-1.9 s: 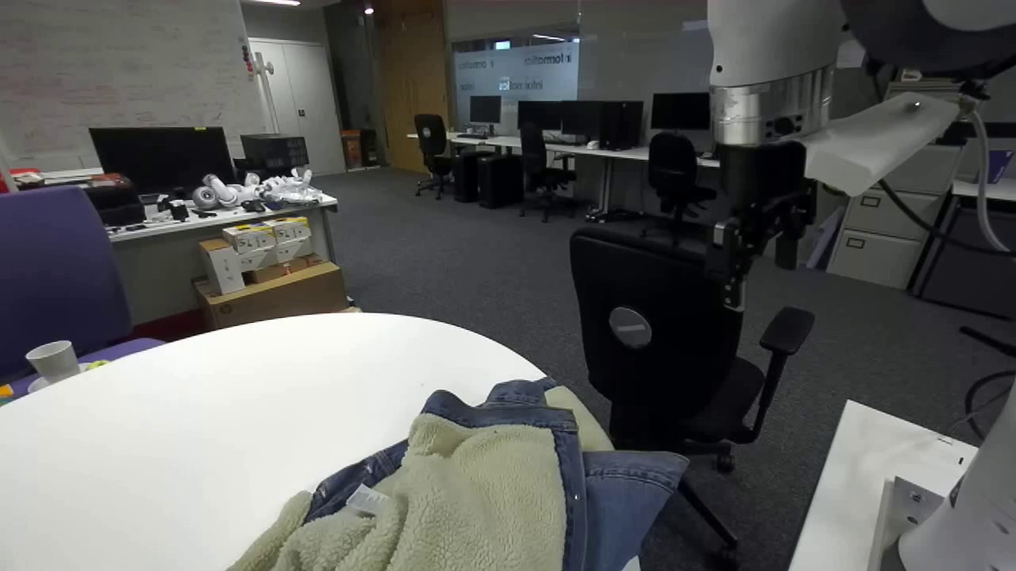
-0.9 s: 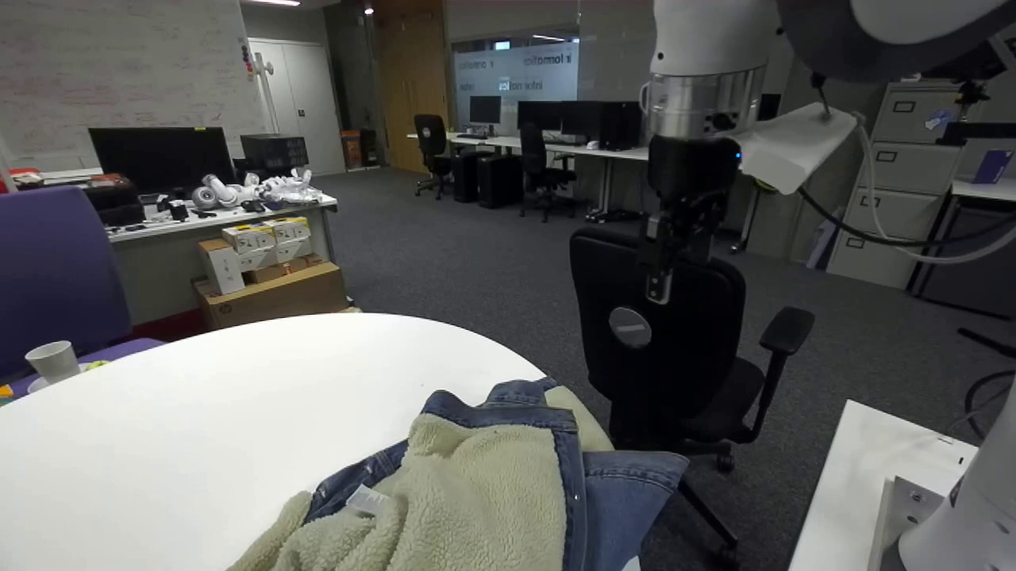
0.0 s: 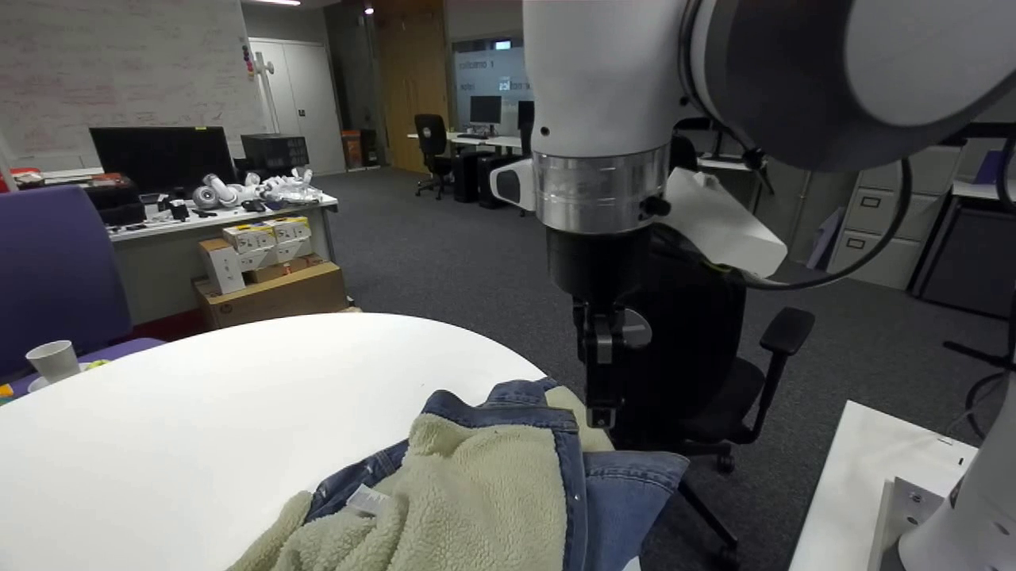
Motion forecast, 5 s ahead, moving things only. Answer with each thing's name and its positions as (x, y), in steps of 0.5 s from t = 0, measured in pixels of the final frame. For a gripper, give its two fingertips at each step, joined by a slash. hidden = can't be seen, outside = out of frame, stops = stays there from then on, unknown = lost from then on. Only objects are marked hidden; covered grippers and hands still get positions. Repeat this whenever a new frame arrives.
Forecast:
gripper: (589, 352)/(595, 419) (588, 352)/(597, 419) (521, 334)/(550, 405) (423, 405)/(478, 487) (408, 471)/(495, 540) (399, 468)/(489, 537) (314, 454)/(413, 507) (322, 555)/outside outside outside (420, 494)/(430, 496)

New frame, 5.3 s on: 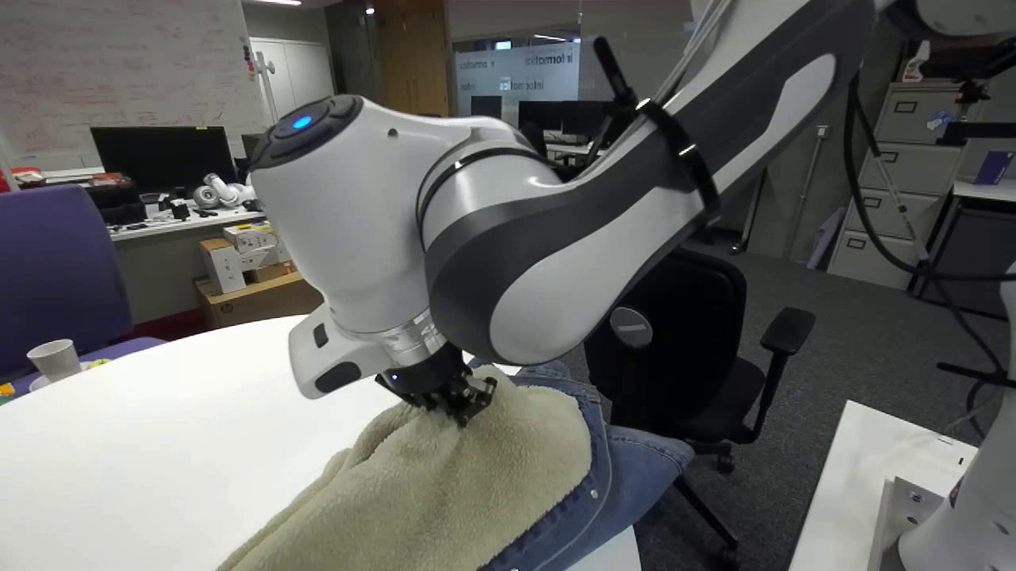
gripper: (449, 419)/(457, 420) (470, 417)/(478, 420) (493, 486)/(502, 489) (543, 550)/(554, 553) (587, 563)/(604, 565) (440, 547)/outside (306, 548)/outside (268, 555)/outside outside (293, 555)/outside outside

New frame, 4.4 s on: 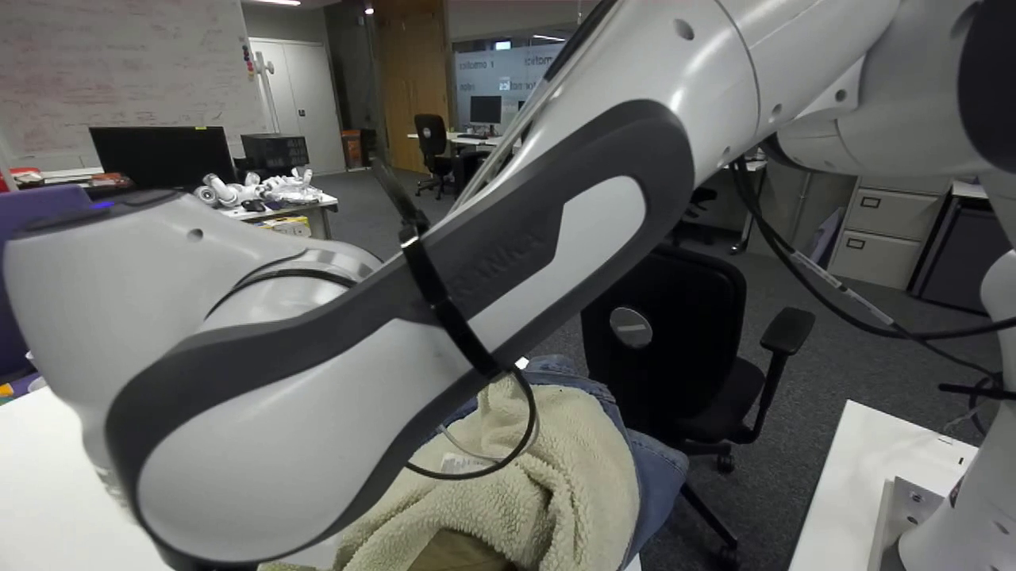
gripper: (283, 557)/outside (335, 564)/outside outside outside outside outside outside outside outside outside outside

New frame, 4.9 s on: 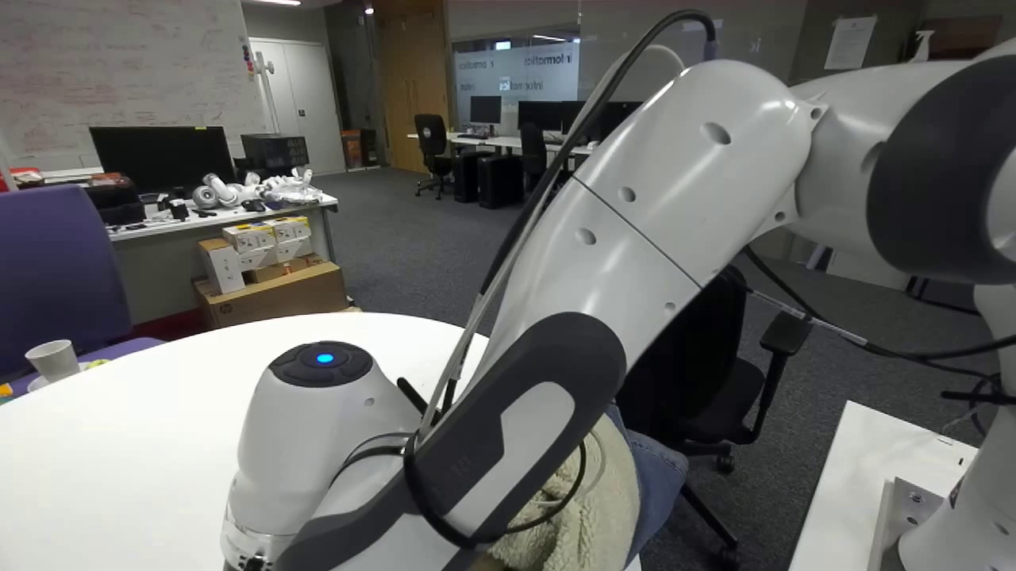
blue denim jacket with fleece lining: (483, 501) (483, 501) (483, 501) (475, 495) (456, 479) (469, 465) (486, 472) (502, 479) (500, 479) (498, 479) (510, 448)
gripper: outside outside (363, 562)/outside (368, 463)/(365, 471) (323, 386)/(319, 393) (359, 327)/(355, 333) (434, 316)/(430, 321) (434, 374)/(430, 379) (419, 373)/(416, 378) (419, 373)/(416, 378) (413, 288)/(408, 291)

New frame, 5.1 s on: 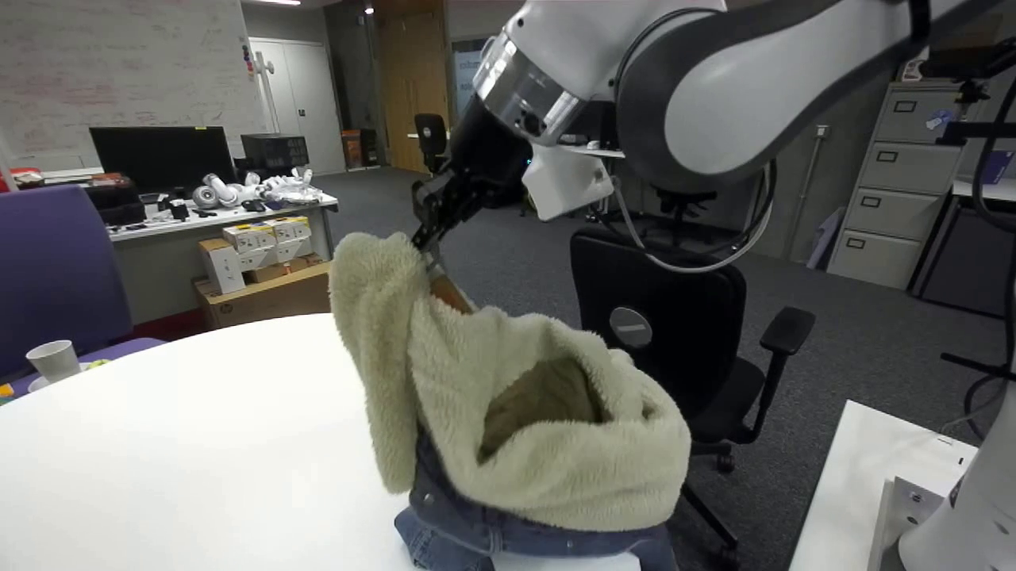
blue denim jacket with fleece lining: (516, 436) (552, 393) (552, 381) (554, 392) (559, 397) (564, 388) (562, 356) (563, 312) (568, 274) (582, 261) (610, 249)
gripper: (422, 244)/(417, 245) (494, 161)/(489, 161) (523, 150)/(519, 149) (535, 192)/(531, 190) (591, 195)/(587, 194) (608, 198)/(604, 198) (602, 151)/(598, 150) (618, 83)/(614, 80) (609, 37)/(604, 35) (633, 30)/(629, 27) (685, 5)/(681, 2)

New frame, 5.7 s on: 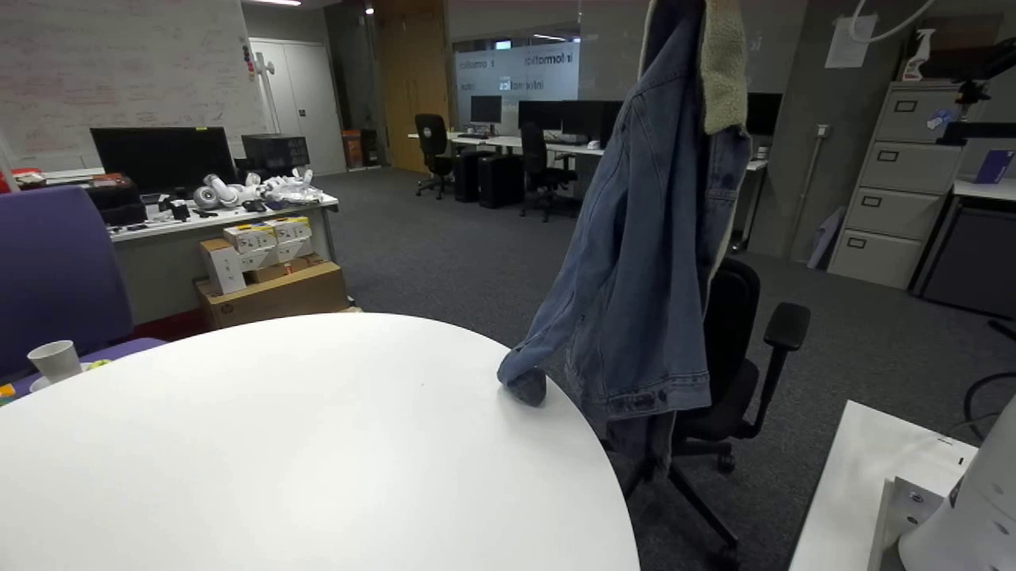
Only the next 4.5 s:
blue denim jacket with fleece lining: (648, 233) (667, 286) (682, 332) (684, 354) (679, 365) (658, 361) (628, 357) (597, 364) (569, 385) (568, 390)
gripper: outside (728, 77)/(724, 76) (719, 162)/(716, 161) (705, 221)/(701, 220) (689, 273)/(686, 273) (659, 261)/(655, 261) (627, 232)/(623, 231) (596, 224)/(592, 223) (574, 256)/(570, 256) (566, 256)/(562, 255)

